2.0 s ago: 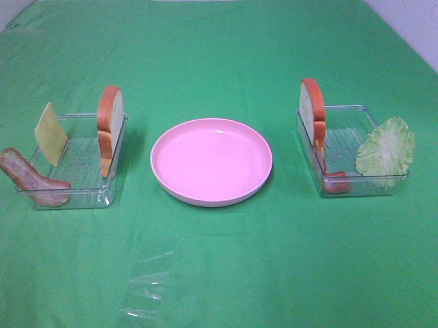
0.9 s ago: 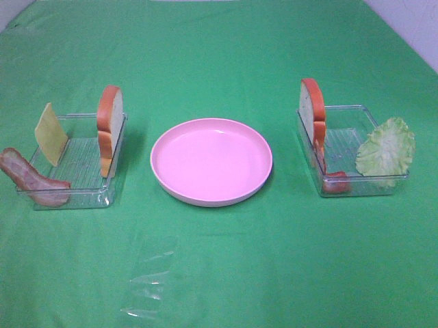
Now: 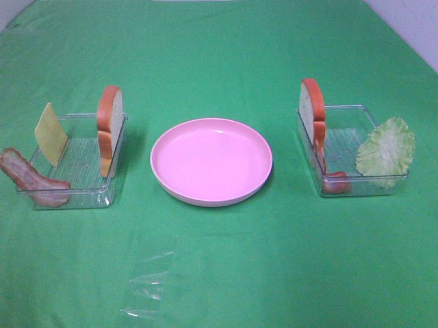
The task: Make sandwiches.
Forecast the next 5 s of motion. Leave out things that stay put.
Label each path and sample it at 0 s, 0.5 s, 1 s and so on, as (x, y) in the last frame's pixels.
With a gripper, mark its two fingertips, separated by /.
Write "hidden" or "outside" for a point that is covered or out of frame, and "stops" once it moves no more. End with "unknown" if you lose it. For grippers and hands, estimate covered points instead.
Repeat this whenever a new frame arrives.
white bread slice with brown crust: (312, 118) (312, 118) (312, 118) (312, 118) (312, 118) (315, 118) (317, 118) (322, 99) (314, 55) (257, 95) (199, 135)
right gripper: outside (412, 36)/(435, 32) (318, 61)/(382, 55) (300, 82)/(360, 79) (286, 100)/(339, 100) (299, 105)/(334, 102) (311, 110)/(328, 104) (317, 84)/(335, 76) (311, 39)/(330, 30) (253, 80)/(272, 71) (196, 120)/(214, 111)

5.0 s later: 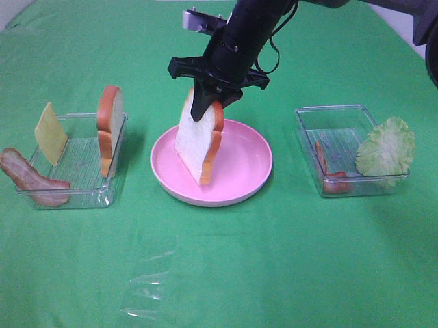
white bread slice with brown crust: (199, 135) (202, 135) (204, 137) (204, 142) (219, 146) (221, 159) stops
green lettuce leaf: (386, 152) (386, 152) (386, 152) (386, 152) (386, 152) (386, 152) (386, 152) (386, 152) (386, 152) (385, 152) (387, 138)
right gripper: (196, 120)/(214, 111) (198, 120)/(216, 113) (201, 122)/(219, 115) (203, 127)/(220, 119) (204, 135)/(251, 126) (235, 83)/(288, 68) (313, 35)/(372, 26) (374, 107)/(434, 104) (368, 140)/(427, 140) (378, 143)/(414, 141) (388, 132)/(410, 128)

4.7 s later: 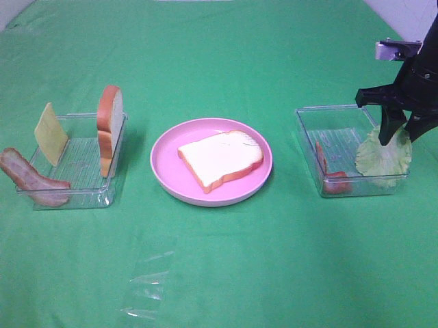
green lettuce leaf: (385, 153) (389, 130) (393, 107) (353, 85) (269, 84) (206, 129) (212, 145) (223, 158) (226, 159) stops
right gripper: (384, 145)/(410, 141) (390, 125)/(410, 122) (397, 106)/(411, 102) (359, 87)/(369, 83) (274, 86)/(282, 82) (206, 128)/(214, 124) (220, 144)/(228, 141) (213, 152)/(254, 146) (234, 88)/(293, 69) (254, 66)/(316, 45) (276, 67)/(339, 48)

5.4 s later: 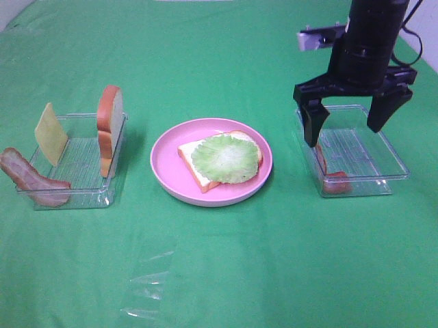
reddish bacon strip: (328, 172) (328, 172) (328, 172) (329, 172) (330, 172) (332, 169) (337, 125) (301, 98) (249, 111) (197, 125) (207, 146)
right gripper: (311, 147)/(374, 132) (297, 155)/(360, 147) (295, 160)/(354, 152) (296, 164)/(347, 158) (319, 163)/(329, 161) (327, 160)/(332, 157) (346, 110)/(352, 107) (312, 80)/(318, 77) (255, 97)/(261, 94) (197, 114)/(203, 111) (225, 138)/(231, 135)

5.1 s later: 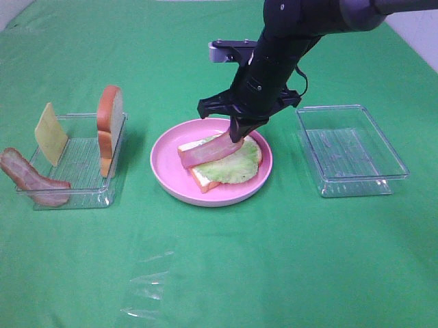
reddish bacon strip: (212, 150) (219, 151) (224, 152) stops
right gripper: (235, 142)/(240, 139) (236, 141)/(245, 137) (223, 112)/(279, 100) (248, 85)/(309, 67) (296, 114)/(363, 90) outside outside outside outside outside outside

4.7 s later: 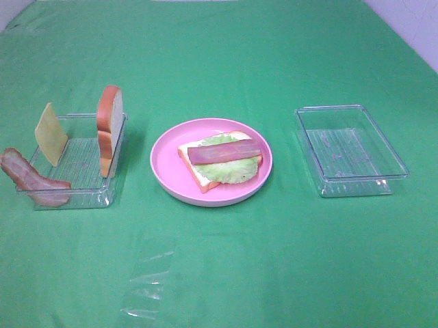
left gripper: outside outside outside outside outside (0, 94)/(5, 87) (1, 116)/(48, 109) (5, 133)/(67, 126) (2, 147)/(61, 141) (4, 158)/(55, 154) (10, 167)/(49, 165)

